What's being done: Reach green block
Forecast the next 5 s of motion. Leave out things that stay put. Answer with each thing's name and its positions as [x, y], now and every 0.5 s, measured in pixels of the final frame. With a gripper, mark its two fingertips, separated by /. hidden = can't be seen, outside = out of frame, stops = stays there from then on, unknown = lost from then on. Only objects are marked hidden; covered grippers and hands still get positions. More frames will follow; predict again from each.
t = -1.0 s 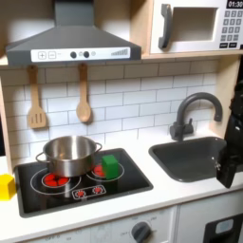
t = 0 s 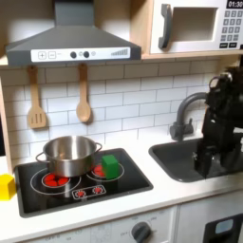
gripper: [201, 174]/[222, 168] [181, 164]/[202, 159] [165, 155]/[184, 151] [147, 151]/[167, 148] [135, 149]/[155, 146] [123, 148]/[142, 145] [110, 149]/[130, 145] [106, 151]/[126, 147] [106, 154]/[125, 150] [103, 158]/[122, 154] [103, 162]/[122, 158]

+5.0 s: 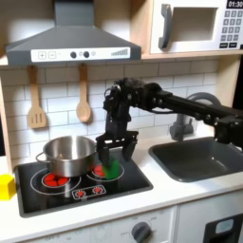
gripper: [103, 162]/[122, 158] [101, 165]/[119, 161] [102, 167]/[119, 162] [100, 169]/[118, 165] [101, 171]/[119, 166] [103, 174]/[121, 169] stops

